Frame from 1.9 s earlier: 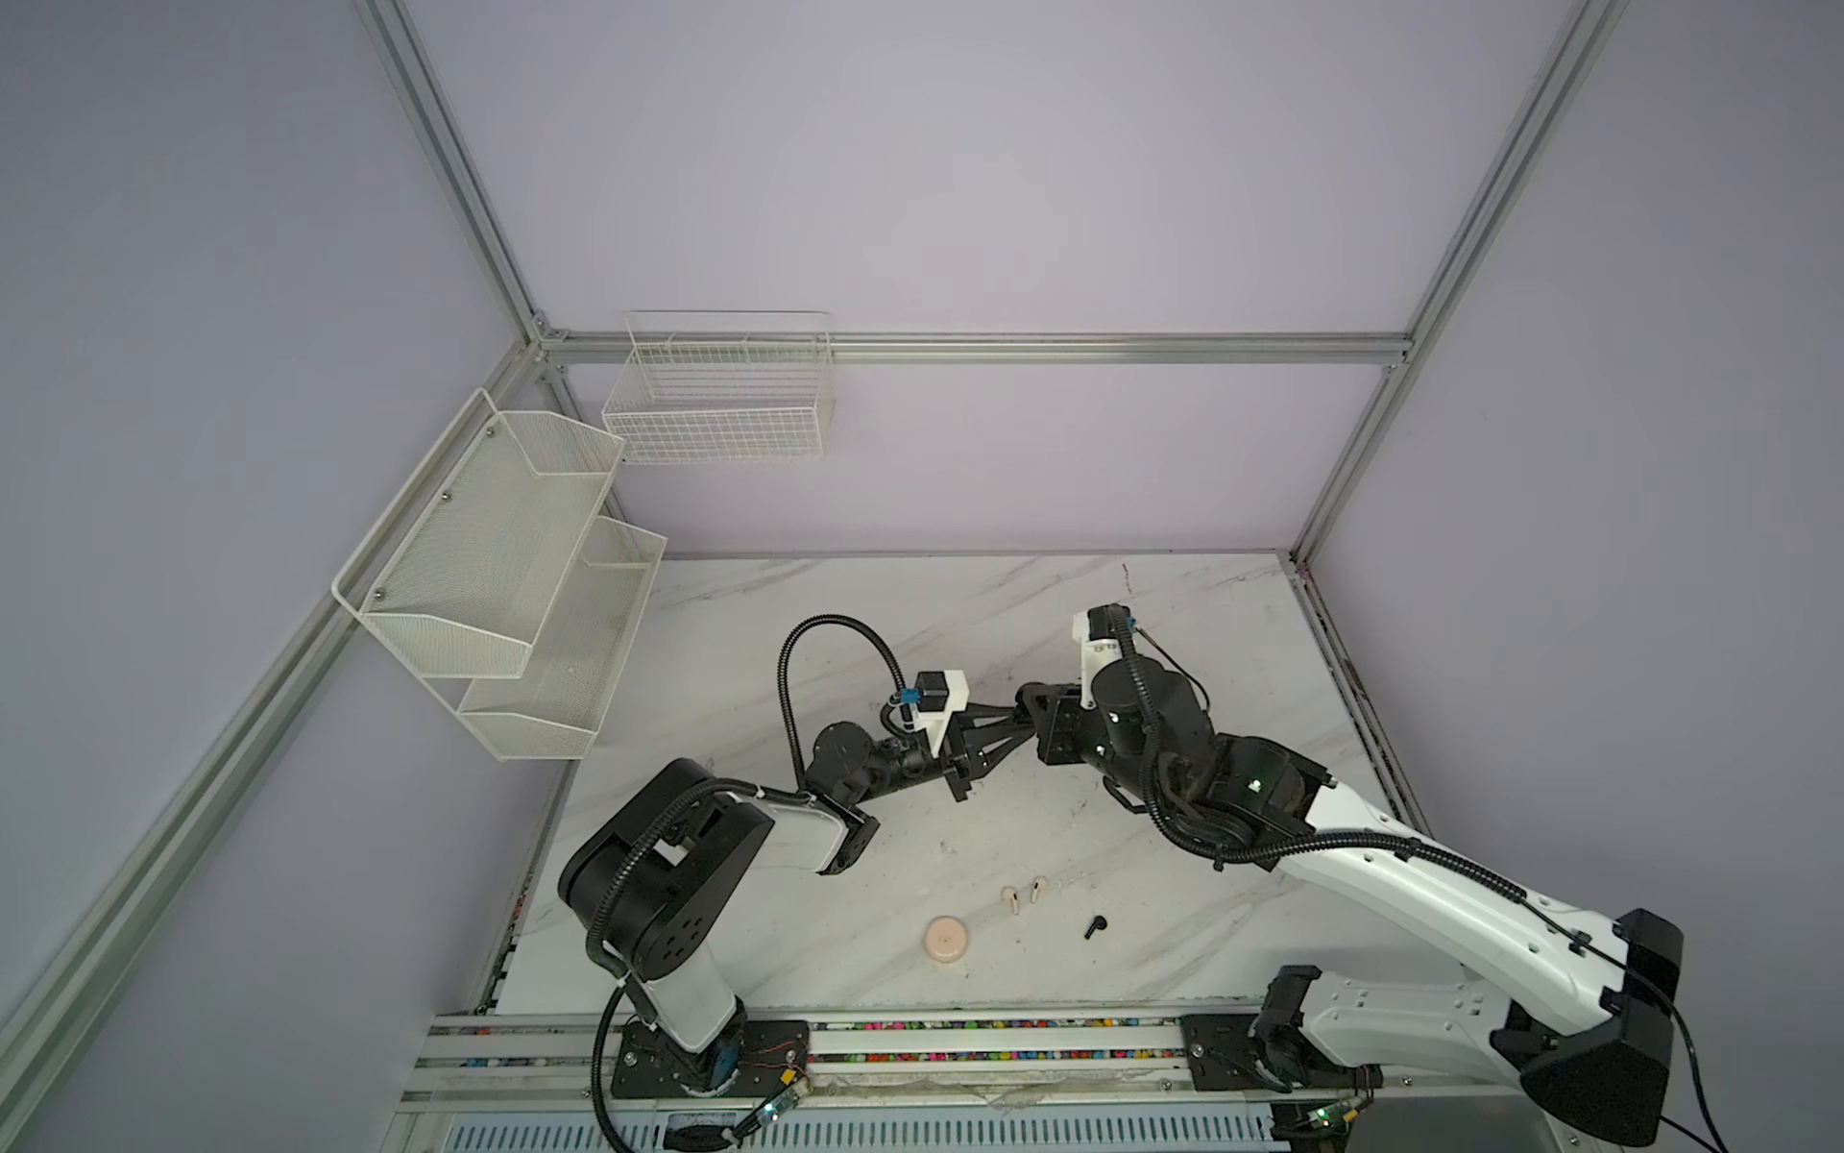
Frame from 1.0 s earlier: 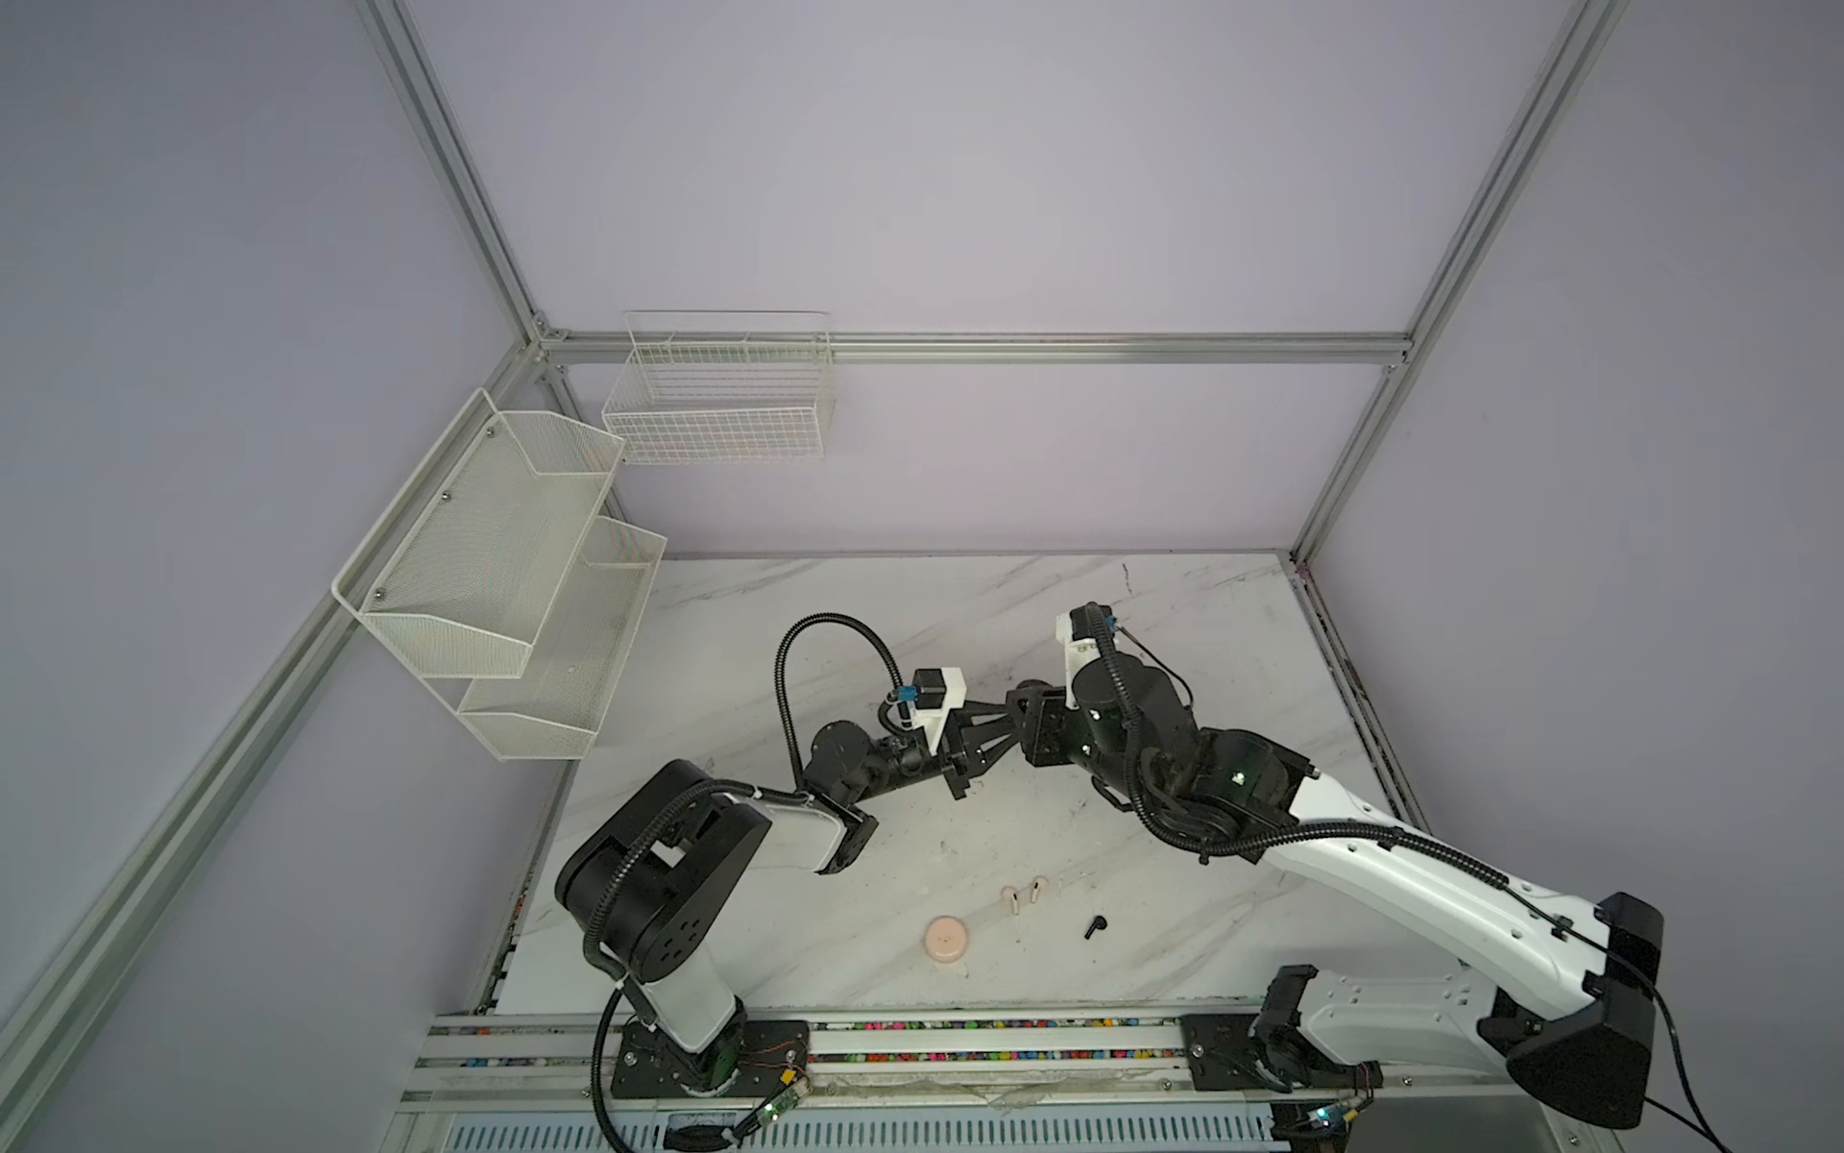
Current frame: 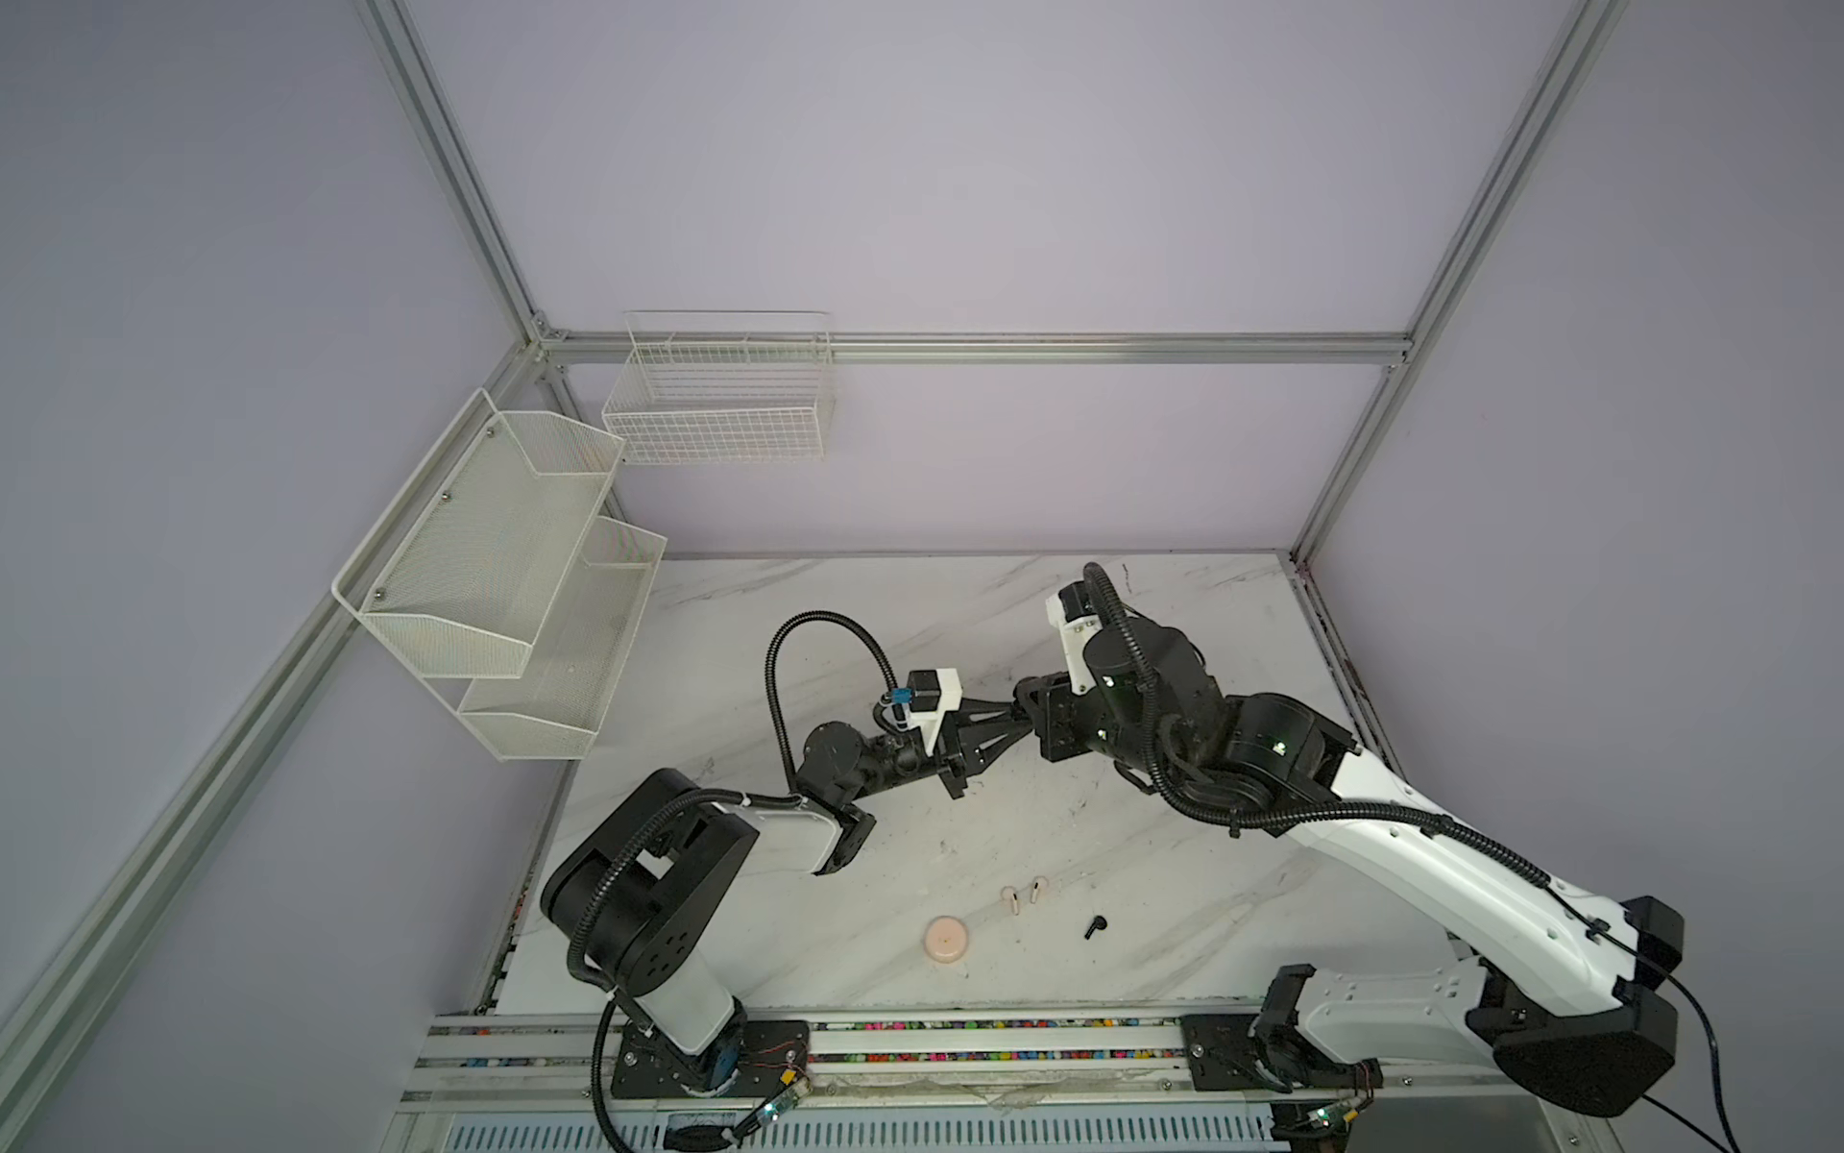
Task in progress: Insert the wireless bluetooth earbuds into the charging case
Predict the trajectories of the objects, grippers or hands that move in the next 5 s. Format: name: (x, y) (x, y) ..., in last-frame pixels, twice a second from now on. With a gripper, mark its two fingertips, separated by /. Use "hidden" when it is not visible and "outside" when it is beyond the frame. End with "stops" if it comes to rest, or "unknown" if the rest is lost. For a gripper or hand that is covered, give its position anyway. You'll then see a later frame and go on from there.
robot's right gripper: (1019, 692)/(1034, 688) (1009, 701)/(1021, 697) (1093, 706)/(1113, 705) (1108, 868)/(1136, 874) (1084, 920)/(1119, 931) (1080, 917)/(1115, 926) (1076, 913)/(1105, 918) stops

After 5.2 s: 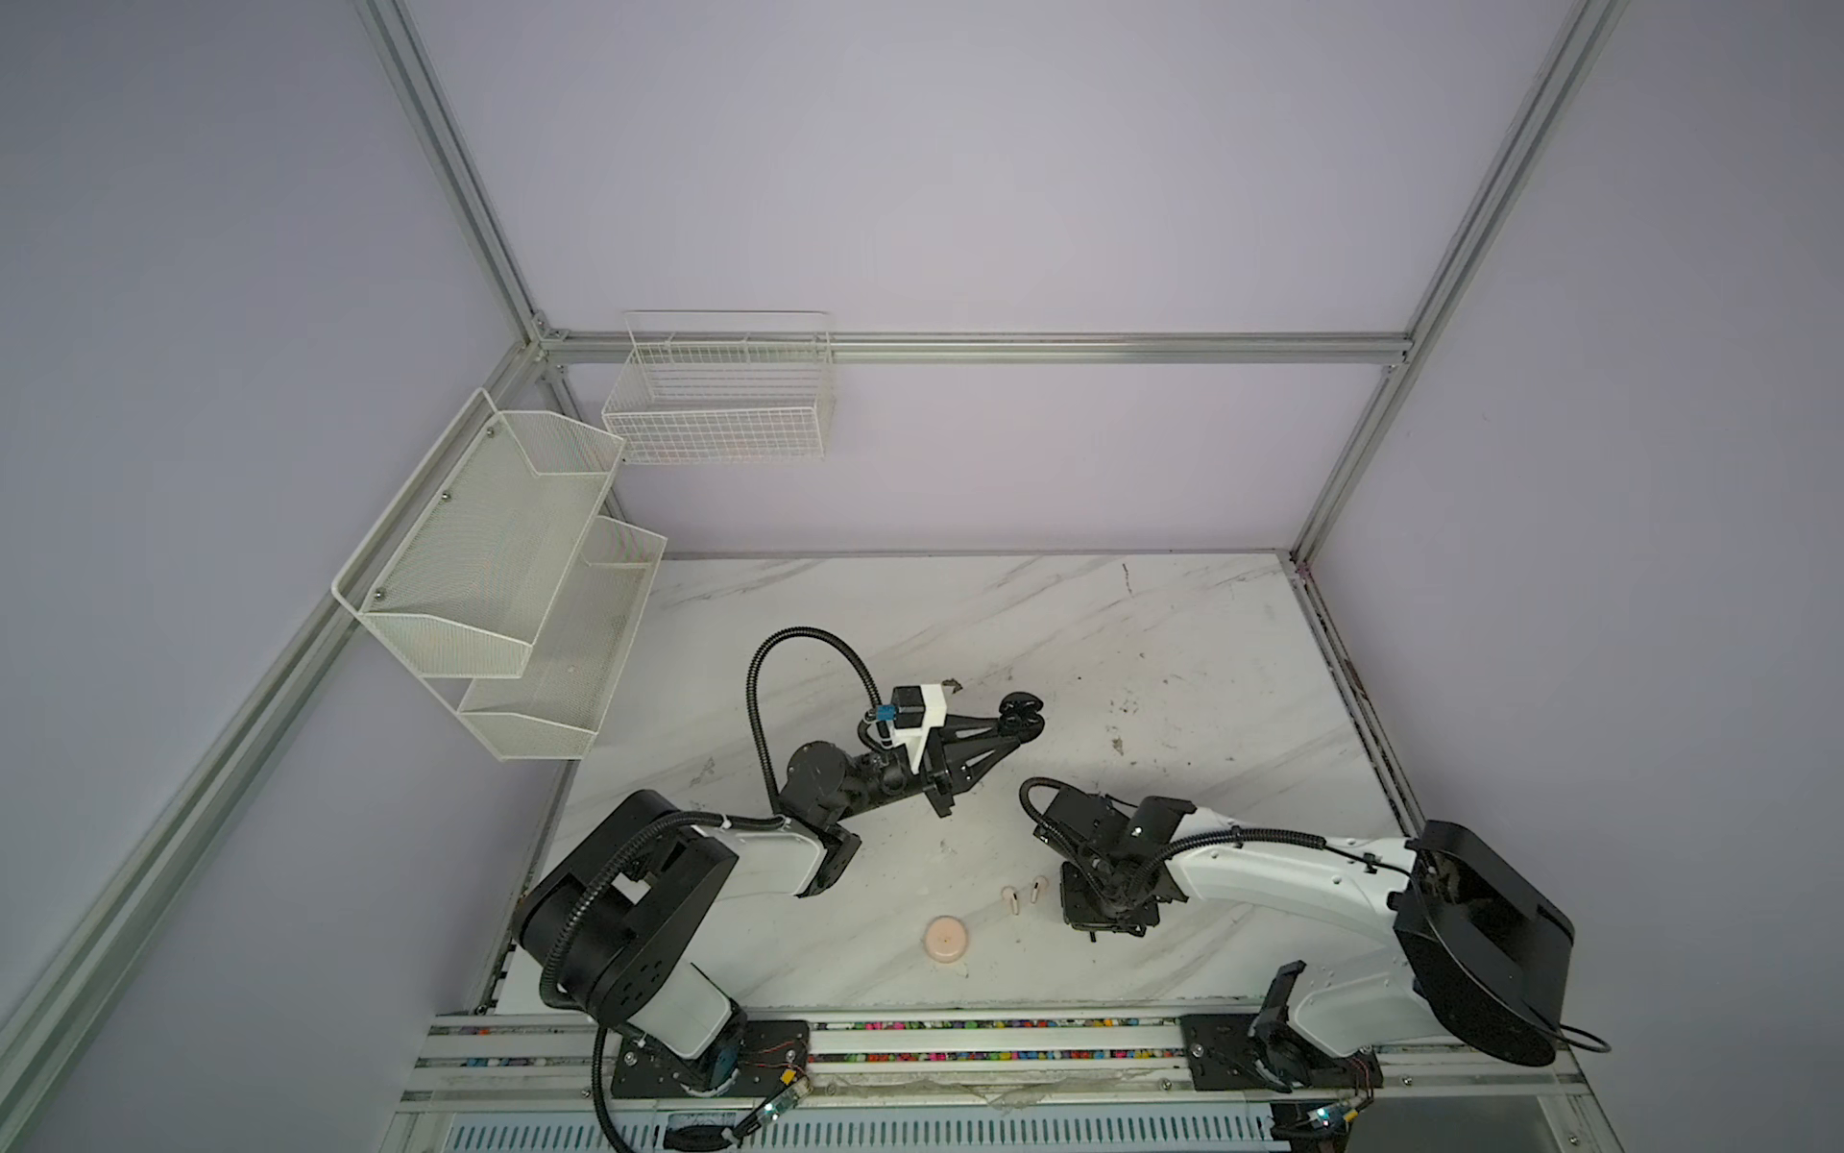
black round charging case: (1020, 715) (1020, 715) (1020, 715) (1020, 715) (1020, 715) (1023, 715) (1020, 707) (1018, 699) (1027, 684) (1032, 674) (1038, 664)
robot's left gripper: (1012, 726)/(1017, 740) (1012, 726)/(1017, 740) (1012, 726)/(1017, 740) (1012, 726)/(1017, 741) (1012, 726)/(1017, 741) (1012, 727)/(1017, 741) (1010, 722)/(1016, 735) (1008, 715)/(1015, 726) (1021, 695)/(1027, 707) (1035, 670)/(1041, 682) (1037, 671)/(1043, 684)
robot's right gripper: (1084, 913)/(1098, 914) (1085, 909)/(1101, 910) (1079, 914)/(1101, 915) (1081, 915)/(1101, 917) (1085, 914)/(1101, 915) (1091, 898)/(1104, 900) (1099, 797)/(1111, 799) (1099, 705)/(1111, 707) (1094, 640)/(1106, 640) (1076, 626)/(1088, 625) (1048, 628)/(1060, 627)

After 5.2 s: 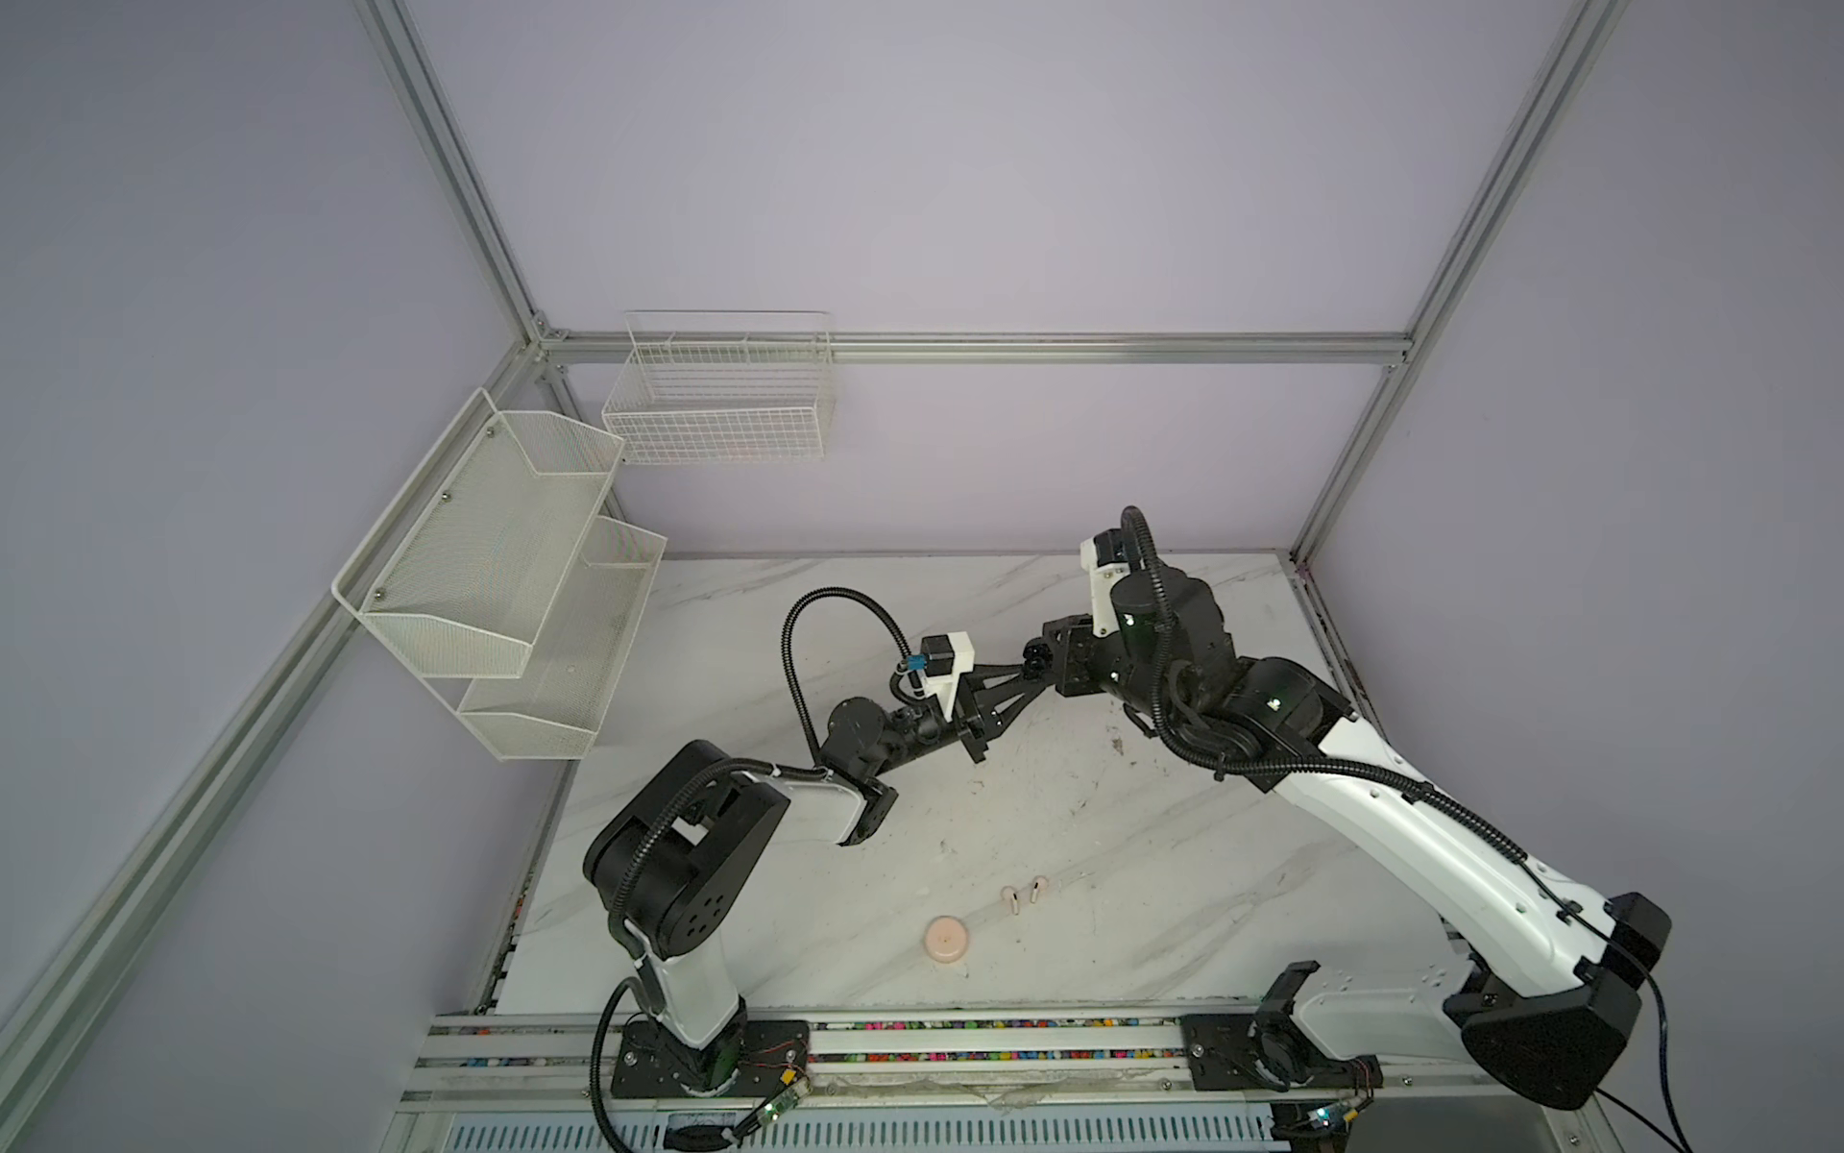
black round charging case: (1040, 660) (1040, 660) (1040, 660) (1040, 660) (1040, 660) (1040, 660) (1040, 663) (1046, 680) (1040, 695) stops
robot's right gripper: (1047, 629)/(1058, 628) (1047, 642)/(1059, 641) (1052, 645)/(1063, 644) (1050, 647)/(1062, 646) (1047, 654)/(1058, 653) (1041, 652)/(1063, 651) (1040, 643)/(1068, 642) (1031, 648)/(1073, 635) (1015, 683)/(1055, 666) stops

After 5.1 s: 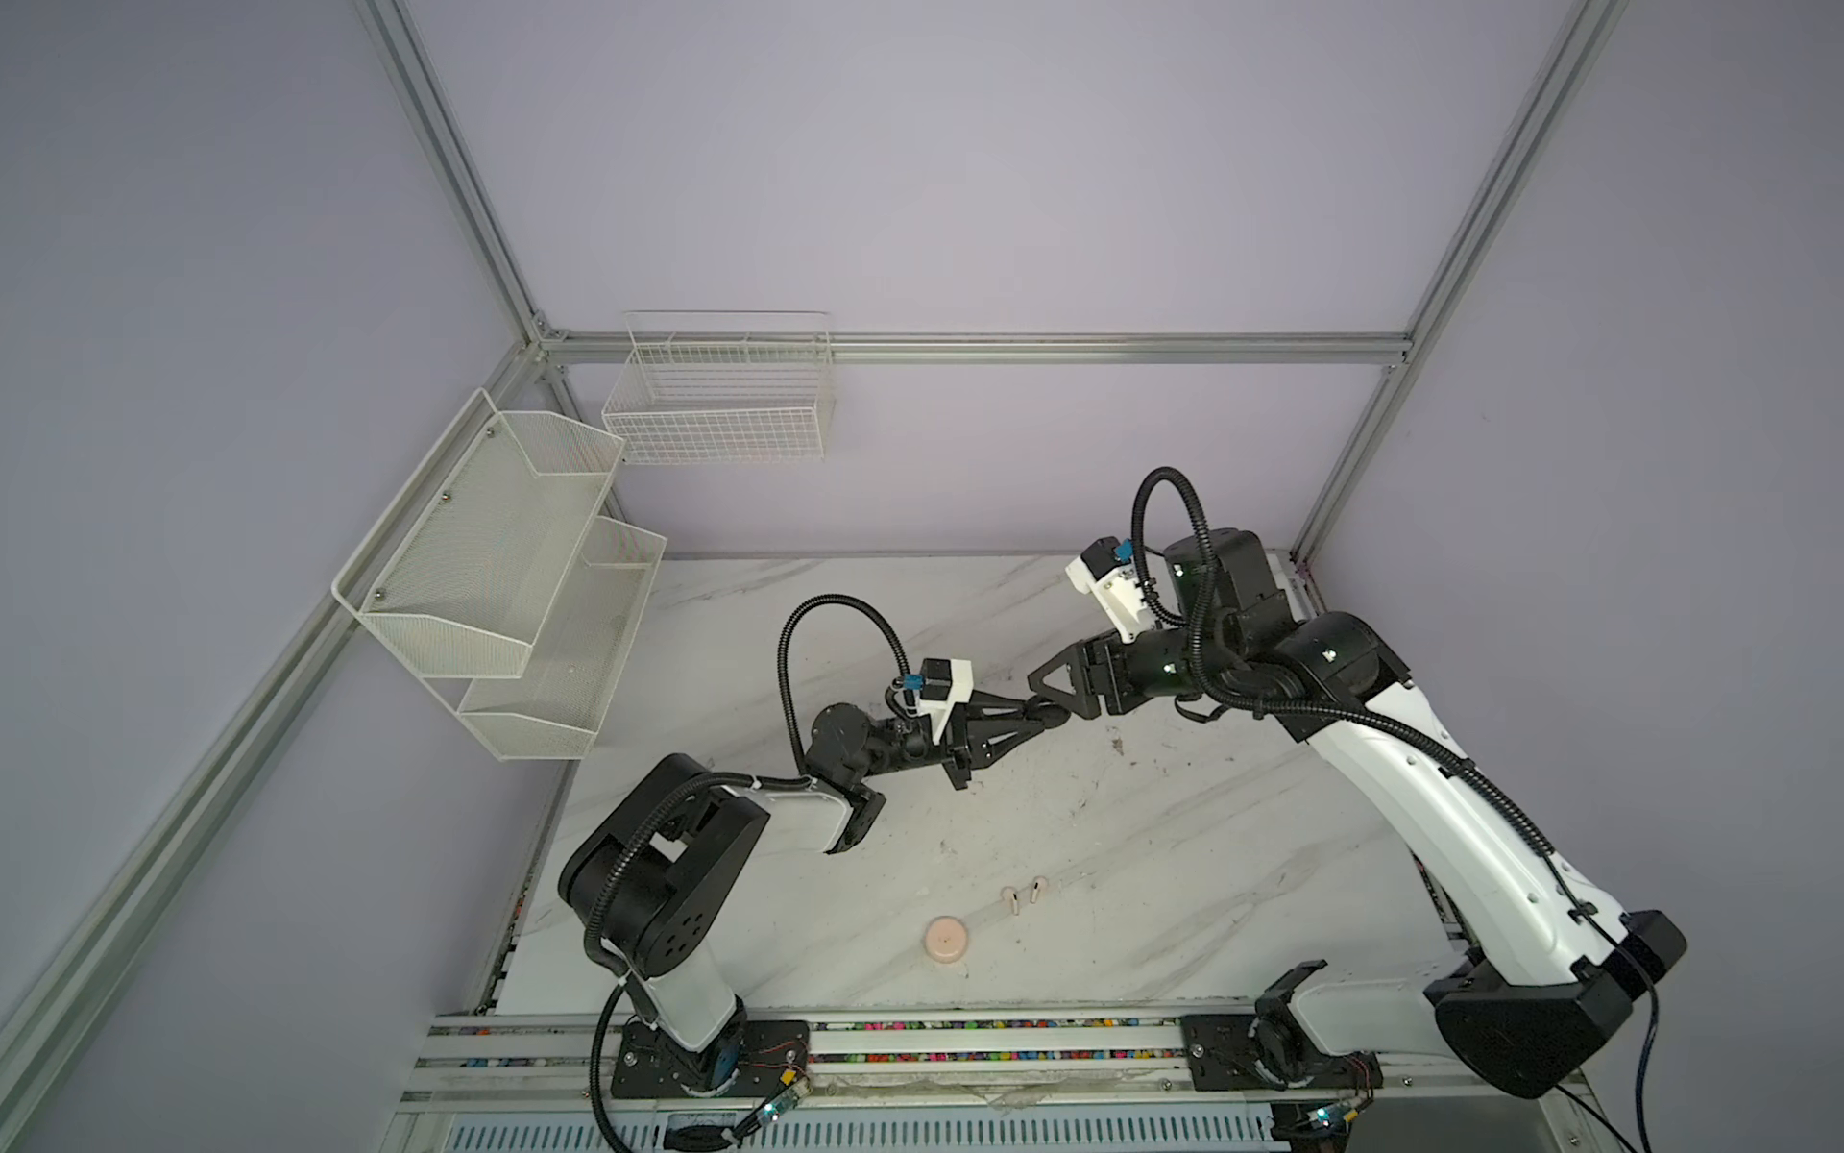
black round charging case: (1046, 709) (1011, 718) stops
robot's left gripper: (1039, 710)/(1041, 725) (1003, 719)/(1006, 733) (999, 720)/(1001, 732) (1000, 725)/(1002, 738) (1002, 728)/(1004, 740) (1002, 730)/(1004, 743) (1003, 731)/(1004, 744) (1003, 733)/(1005, 745) (1002, 728)/(1004, 740) (1002, 729)/(1004, 740) (994, 711)/(999, 736)
robot's right gripper: (1031, 682)/(1067, 667) (1060, 744)/(1076, 709) (1028, 746)/(1034, 718) (1031, 734)/(1042, 697) (1016, 736)/(1021, 713) stops

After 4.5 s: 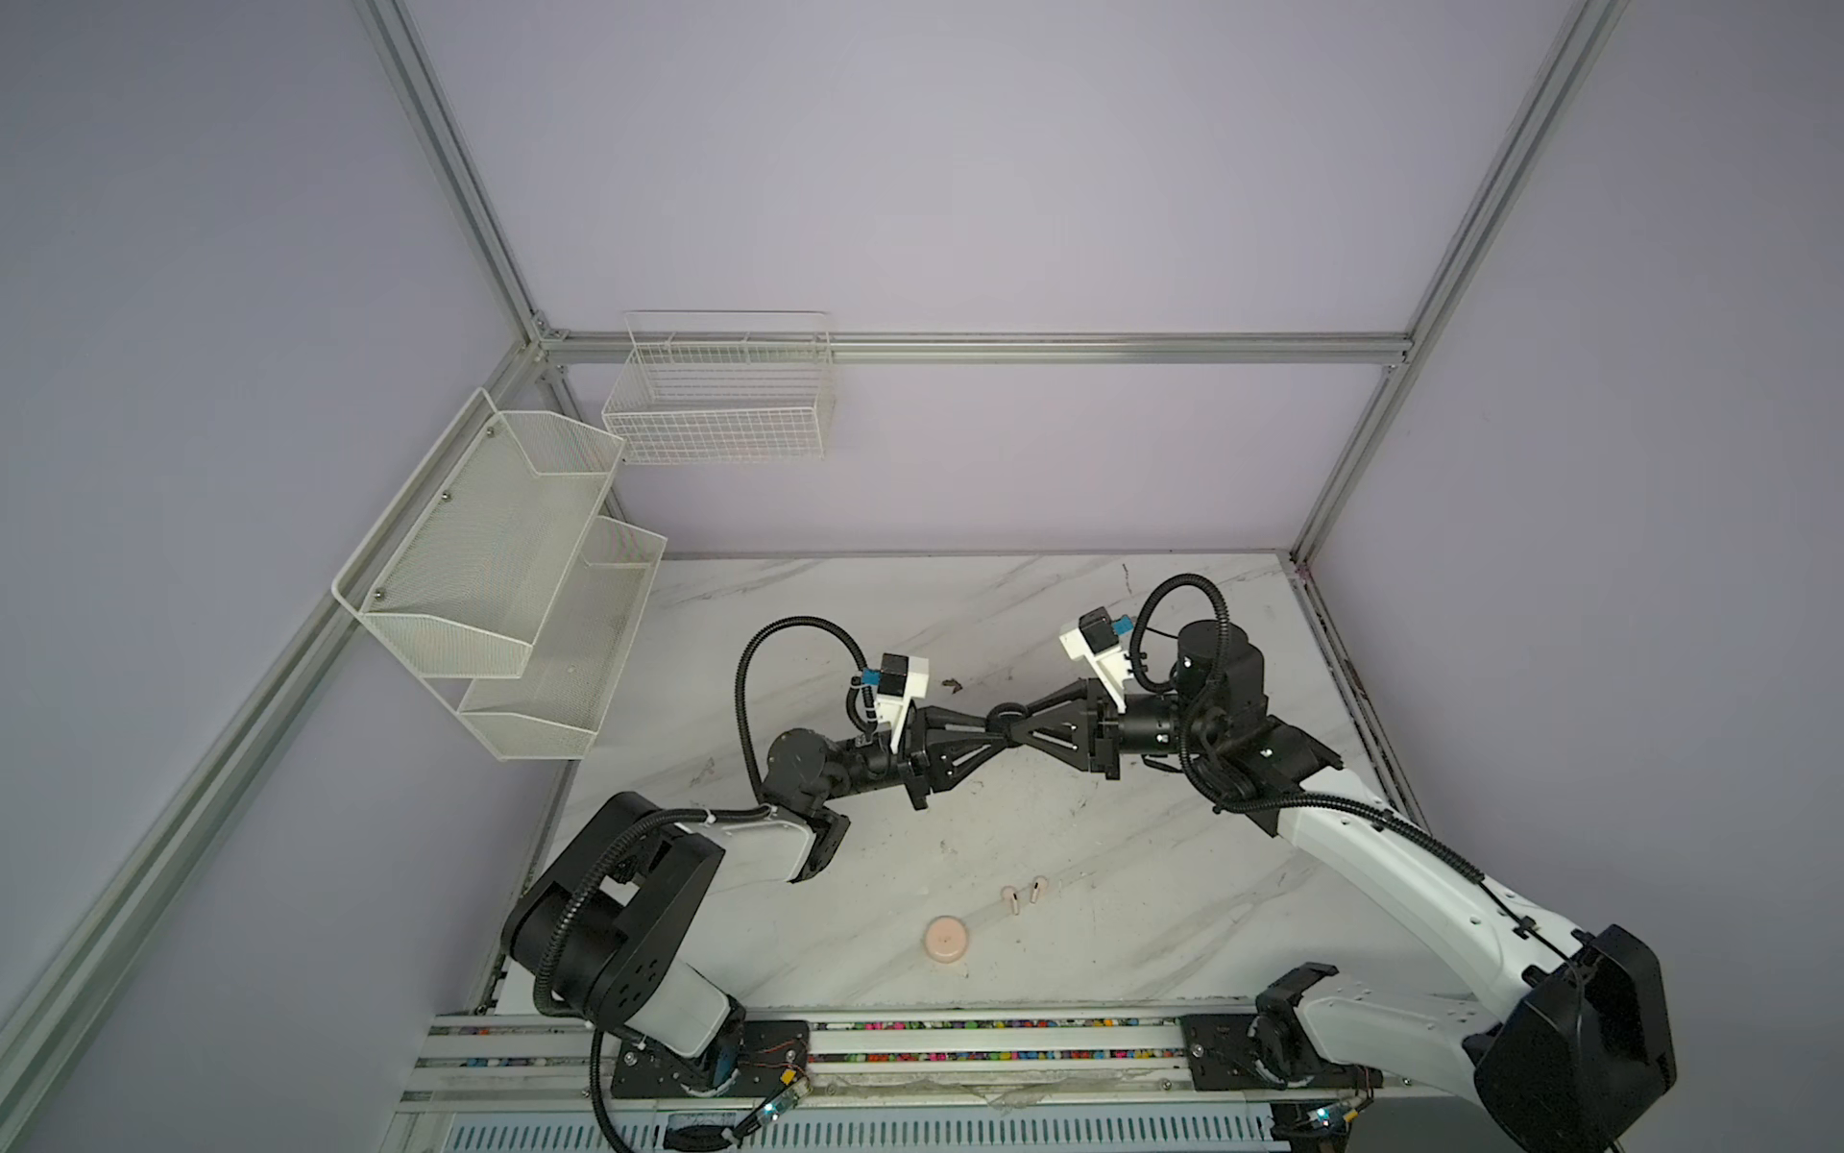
black round charging case: (1006, 724) (1006, 721) (991, 749) (978, 751) stops
robot's left gripper: (1002, 729)/(1004, 740) (994, 711)/(999, 736) (917, 731)/(937, 743) (897, 740)/(921, 749) (896, 741)/(920, 749) (893, 736)/(917, 744) (893, 735)/(916, 743) (889, 739)/(912, 745) (874, 757)/(899, 757) (871, 760)/(898, 759) (871, 773)/(898, 769)
robot's right gripper: (1012, 733)/(1014, 722) (1012, 730)/(1015, 720) (993, 751)/(1000, 748) (971, 743)/(978, 743) (962, 747)/(970, 747) (958, 750)/(972, 750) (961, 745)/(980, 745) (982, 748)/(1007, 743) (943, 800)/(966, 791) (952, 775)/(975, 766) (954, 797)/(978, 782)

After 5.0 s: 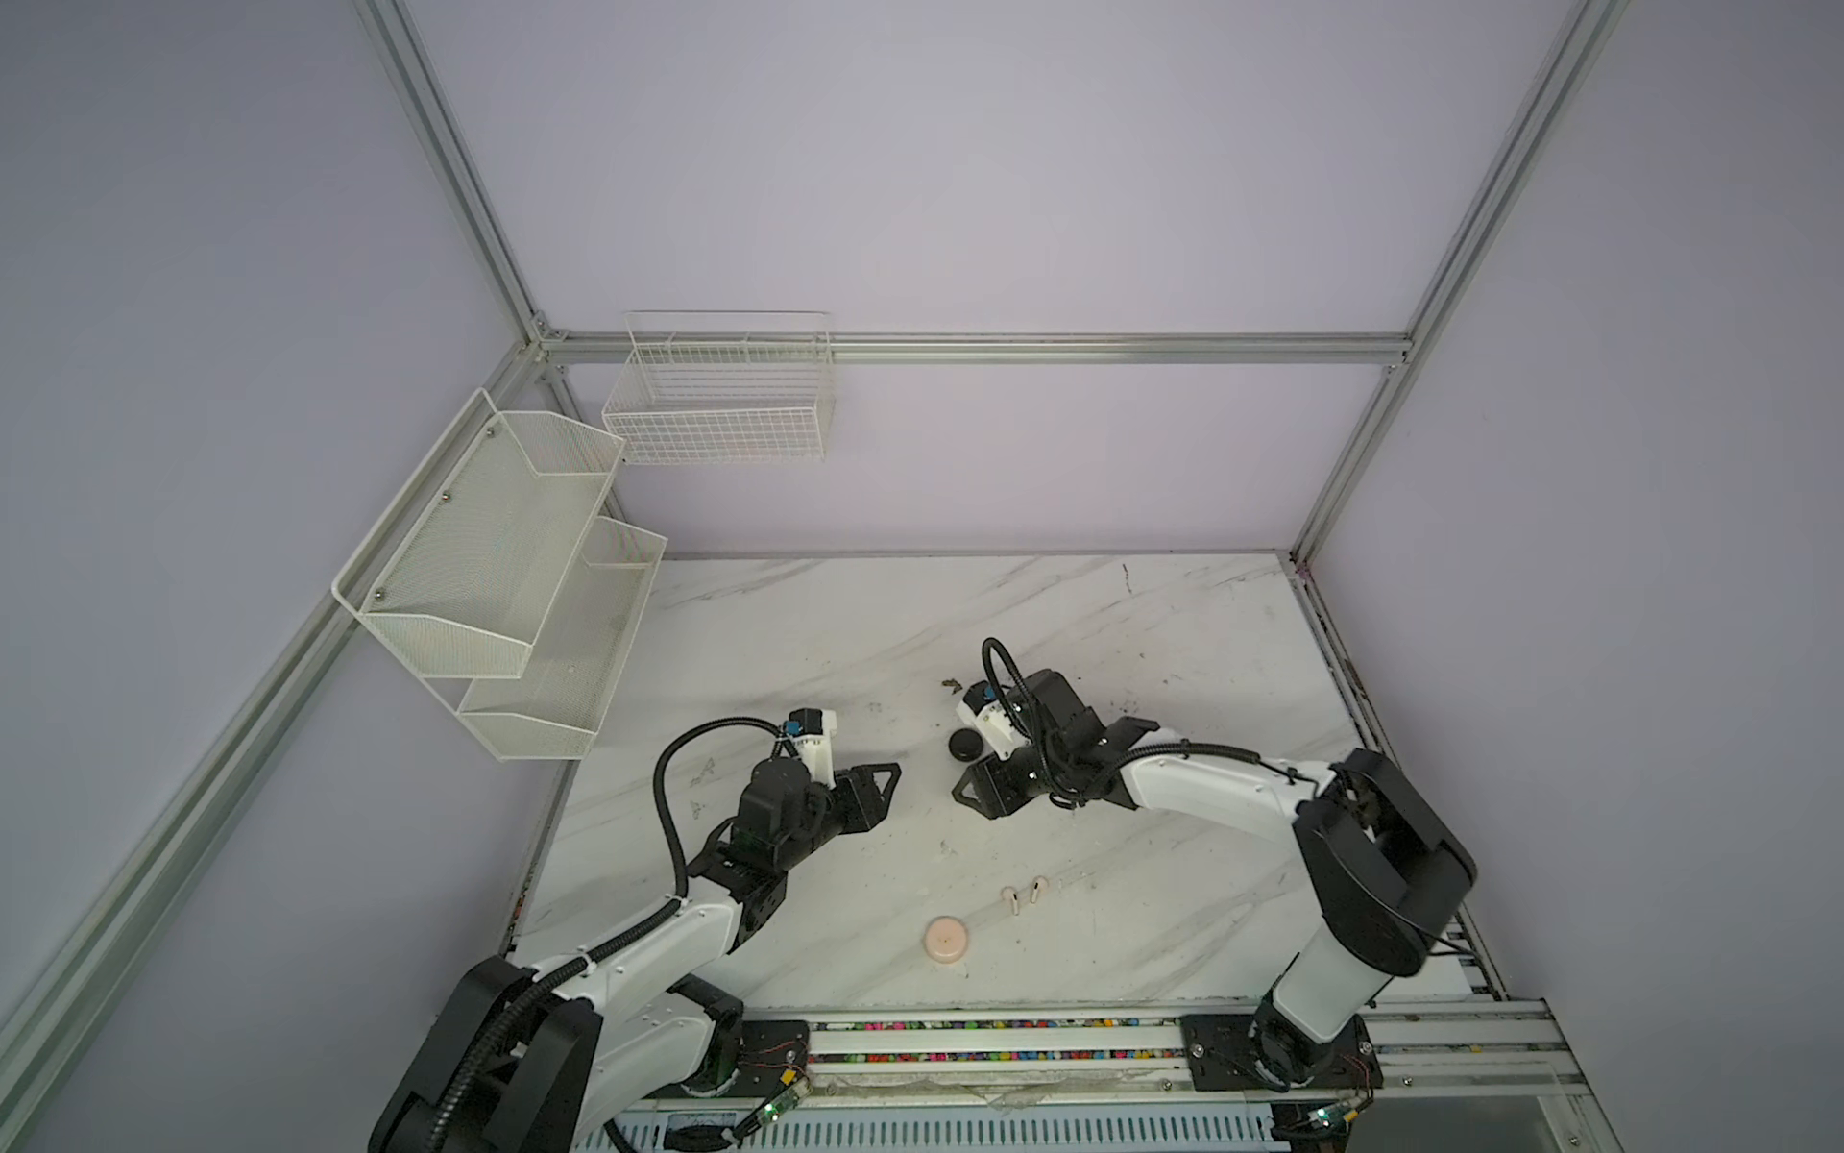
pink round charging case: (945, 937) (945, 937) (945, 937) hidden hidden (937, 941) (931, 945) hidden (908, 879) stops
robot's left gripper: (871, 773)/(898, 769) (841, 830)/(879, 815) (838, 830)/(876, 813) (850, 828)/(886, 811) (856, 826)/(891, 809) (858, 826)/(893, 808) (857, 824)/(892, 806) (855, 817)/(889, 800) (850, 817)/(883, 798) (850, 835)/(880, 812) (886, 908)/(917, 881)
robot's right gripper: (954, 797)/(978, 782) (926, 946)/(950, 899) (949, 987)/(975, 939) (933, 969)/(956, 926) (935, 958)/(959, 921) (922, 972)/(949, 937) (929, 980)/(959, 946) (920, 960)/(944, 932) (923, 898)/(948, 878) (942, 825)/(977, 804) (955, 769)/(993, 753)

